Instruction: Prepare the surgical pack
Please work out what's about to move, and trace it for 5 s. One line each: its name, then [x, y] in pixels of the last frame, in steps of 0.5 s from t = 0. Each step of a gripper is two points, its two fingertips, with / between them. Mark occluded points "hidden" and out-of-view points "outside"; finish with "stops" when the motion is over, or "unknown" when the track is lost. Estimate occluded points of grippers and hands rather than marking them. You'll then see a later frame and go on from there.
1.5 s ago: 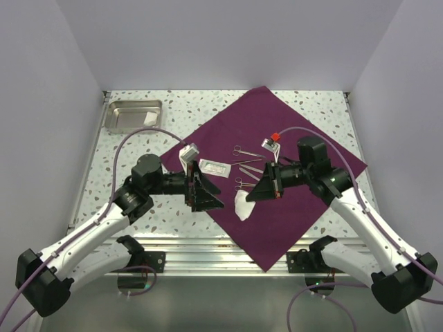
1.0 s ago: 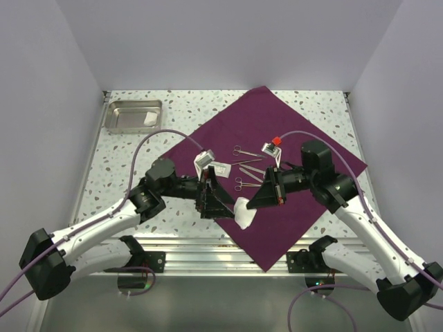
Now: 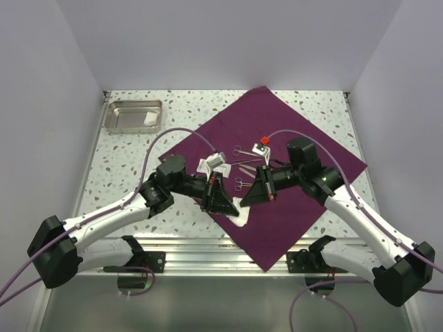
white gauze pad: [238, 212] [199, 162] [160, 113] [146, 116] [147, 119] stops
robot's left gripper: [239, 213]/[239, 213] [210, 145]/[210, 145] [156, 100]/[156, 100] [151, 110]/[151, 110] [151, 114]/[151, 114] [153, 119]/[153, 119] [150, 120]/[152, 118] [145, 119]/[151, 115] [140, 116]/[149, 112] [123, 115]/[135, 109] [149, 161]/[159, 157]
robot's right gripper: [241, 204]/[241, 204] [260, 173]/[270, 176] [259, 179]/[269, 183] [254, 177]/[263, 181] [252, 185]/[261, 189] [252, 183]/[259, 186] [251, 181]/[259, 185] [250, 182]/[258, 186] [243, 185]/[251, 188] [235, 185]/[243, 187] [218, 186]/[227, 186]

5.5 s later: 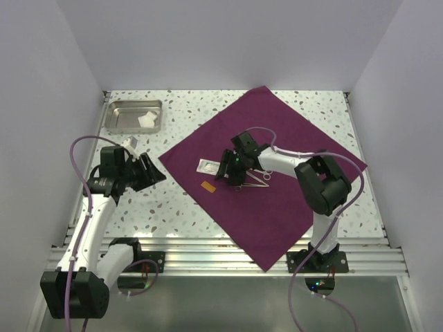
flat white sealed packet: [214, 168] [215, 166] [207, 162] [202, 159] [199, 158] [197, 157] [204, 164] [210, 169] [210, 170] [196, 153] [144, 114]
robot's left gripper: [155, 181]/[165, 177] [159, 181]/[169, 177] [162, 180]/[171, 176] [162, 180]/[171, 176] [162, 181]/[171, 177] [162, 176]/[174, 171] [179, 158]/[190, 155] [200, 170]/[204, 171] [207, 172]/[208, 172] [204, 163]/[204, 163] [140, 113]/[140, 113]
robot's right gripper: [216, 179]/[227, 183] [220, 167]/[229, 174] [216, 160]/[222, 166] [210, 152]/[215, 158] [208, 150]/[211, 153] [206, 149]/[206, 149] [209, 151]/[209, 151] [214, 155]/[214, 155] [214, 156]/[214, 156] [215, 147]/[219, 150] [238, 149]/[245, 153]

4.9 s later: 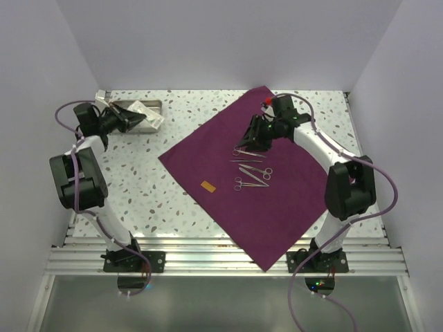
flat white sealed packet: [146, 115] [128, 110] stops
robot's left gripper: [146, 116]/[146, 116] [128, 111]/[128, 111] [126, 112]/[127, 101] [133, 125]/[140, 116] [148, 174]/[158, 168] [154, 182]/[164, 176] [158, 181]/[168, 176] stops
robot's right gripper: [238, 146]/[245, 150] [238, 158]/[245, 161] [237, 160]/[244, 163] [213, 168]/[222, 168] [213, 190]/[221, 188] [215, 193]/[220, 195] [211, 187]/[215, 190] [212, 188]/[216, 190] [214, 188]/[219, 191] [210, 186]/[214, 189] [207, 183]/[210, 185]

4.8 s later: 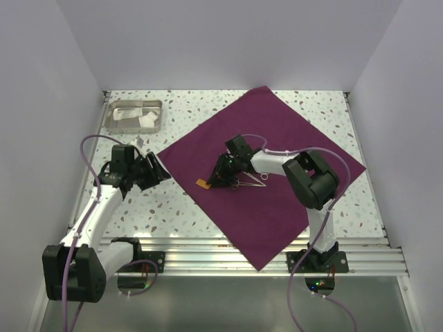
small orange strip: [204, 184] [202, 183] [208, 185] [213, 195] [215, 199] [215, 199] [213, 186] [170, 131] [136, 116] [135, 120] hidden
robot's left gripper: [160, 181]/[170, 176] [160, 181]/[170, 175] [174, 171]/[185, 168] [209, 175]/[215, 178] [218, 191]/[217, 195] [220, 197]/[220, 198] [220, 190]/[220, 190] [172, 121]/[172, 121] [131, 112]/[133, 110] [124, 118]/[131, 112] [166, 131]/[176, 128]
robot's right gripper: [208, 183]/[211, 186] [209, 184]/[210, 184] [212, 177]/[212, 177] [219, 191]/[219, 191] [221, 194]/[221, 194] [220, 193]/[220, 193] [221, 176]/[225, 178] [239, 152]/[246, 157] [237, 161]/[244, 166] [239, 162]/[247, 166] [245, 175]/[255, 174]

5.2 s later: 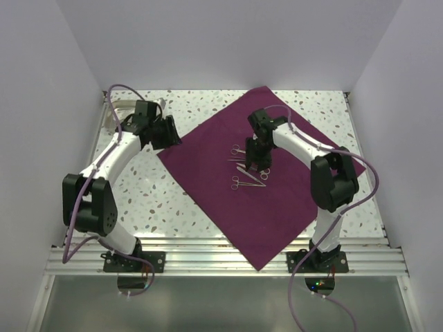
thin steel tweezers: [244, 160] [244, 160] [244, 160] [244, 160] [244, 164] [245, 167] [237, 164] [225, 168] [217, 164] [203, 145] hidden
robot's left gripper: [171, 145]/[181, 142] [173, 159]/[184, 156] [174, 157]/[186, 155] [176, 155]/[187, 153] [177, 155]/[188, 154] [181, 153]/[194, 151] [205, 159]/[212, 157] [218, 174]/[221, 172] [225, 169]/[225, 169] [188, 132]/[188, 132] [144, 110]/[144, 110]
robot's right gripper: [247, 170]/[257, 171] [246, 145]/[252, 149] [251, 153]/[255, 158] [253, 160]/[256, 164] [255, 160]/[257, 163] [256, 161]/[256, 161] [241, 148]/[241, 148] [222, 154]/[222, 154] [217, 153]/[217, 153] [241, 129]/[252, 137] [250, 148]/[262, 156]

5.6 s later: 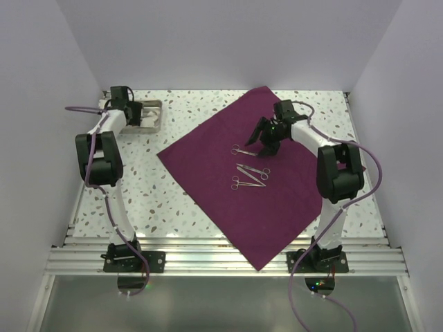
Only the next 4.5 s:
small steel scissors: [246, 151] [246, 151] [246, 151] [246, 151] [246, 151] [244, 153] [244, 159] [239, 160] [225, 160] [214, 155]
robot's left gripper: [140, 119]/[141, 109] [140, 125]/[144, 109] [158, 147]/[171, 137] [152, 145]/[167, 137] [154, 147]/[169, 140] [155, 151]/[170, 144] [155, 151]/[170, 144] [179, 148]/[192, 145] [211, 161]/[221, 159] [221, 163]/[221, 163]
robot's right gripper: [247, 145]/[259, 154] [253, 139]/[262, 148] [250, 152]/[255, 159] [251, 153]/[254, 159] [251, 153]/[254, 158] [252, 155]/[253, 159] [252, 157]/[253, 159] [249, 154]/[251, 156] [232, 145]/[234, 146] [220, 149]/[222, 150]

